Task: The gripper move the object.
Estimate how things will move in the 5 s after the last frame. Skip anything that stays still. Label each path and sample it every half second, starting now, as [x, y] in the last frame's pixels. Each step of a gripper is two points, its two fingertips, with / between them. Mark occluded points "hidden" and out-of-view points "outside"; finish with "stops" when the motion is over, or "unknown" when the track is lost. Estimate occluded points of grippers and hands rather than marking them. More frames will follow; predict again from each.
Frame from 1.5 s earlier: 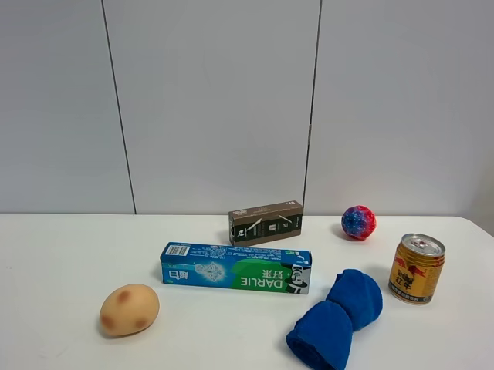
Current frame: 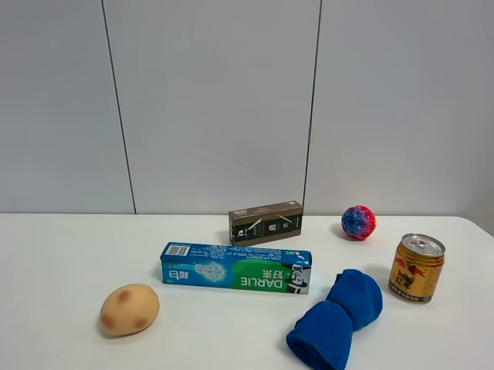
red and blue speckled ball: [359, 223] [359, 223] [359, 223] [359, 223] [359, 223] [359, 223] [359, 223] [359, 223] [359, 211] [332, 188] [250, 193]
black robot gripper: outside outside outside outside outside [349, 202]/[402, 199] [340, 213]/[389, 212] [333, 223]/[381, 224] [340, 216]/[377, 215] [312, 195]/[351, 191] [230, 203]/[268, 193]

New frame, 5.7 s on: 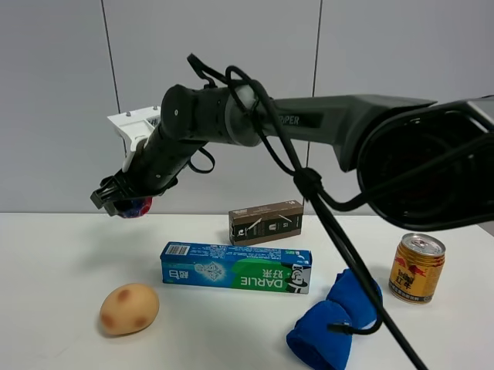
red and blue speckled ball: [133, 199] [119, 232] [105, 264] [110, 261] [115, 257] stops
black robot gripper: [112, 214]/[149, 197] [99, 249]/[134, 229] [86, 284]/[119, 261] [94, 280]/[124, 258] [102, 276]/[129, 254] [103, 275]/[132, 253] [99, 259]/[135, 238] [97, 137]/[146, 116] [97, 25]/[154, 5] [374, 62]/[440, 34] outside

